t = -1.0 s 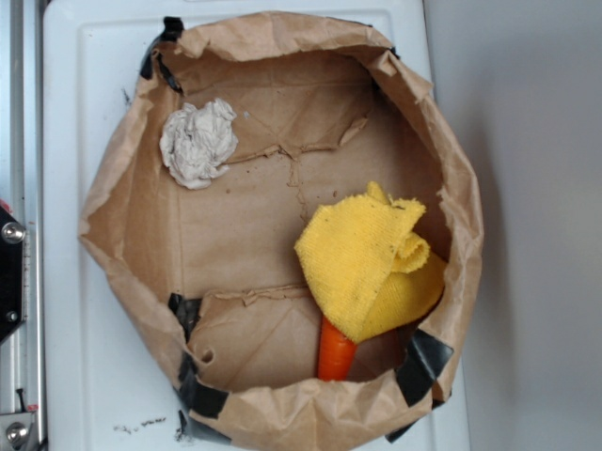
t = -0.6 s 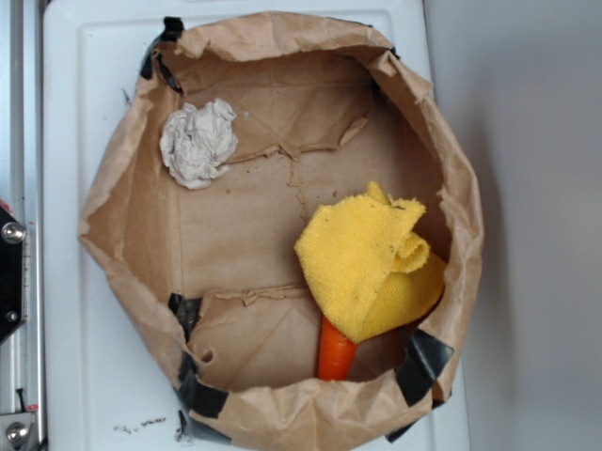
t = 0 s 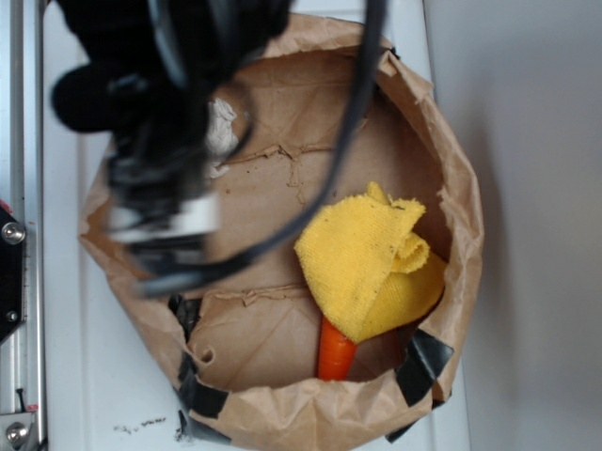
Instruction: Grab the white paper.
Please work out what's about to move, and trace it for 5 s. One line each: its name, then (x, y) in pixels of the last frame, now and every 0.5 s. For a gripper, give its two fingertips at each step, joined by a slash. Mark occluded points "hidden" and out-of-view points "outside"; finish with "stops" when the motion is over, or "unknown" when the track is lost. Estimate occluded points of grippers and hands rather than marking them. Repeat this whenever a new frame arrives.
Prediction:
black robot gripper: (174, 221)/(169, 141) (215, 211)/(209, 136) (229, 208)/(221, 136) (246, 238)/(236, 164) (265, 240)/(258, 169) (252, 228)/(247, 157) (196, 193)/(196, 117) (211, 188)/(212, 122) (221, 197)/(224, 136) (259, 211)/(257, 147) (291, 227)/(287, 154)

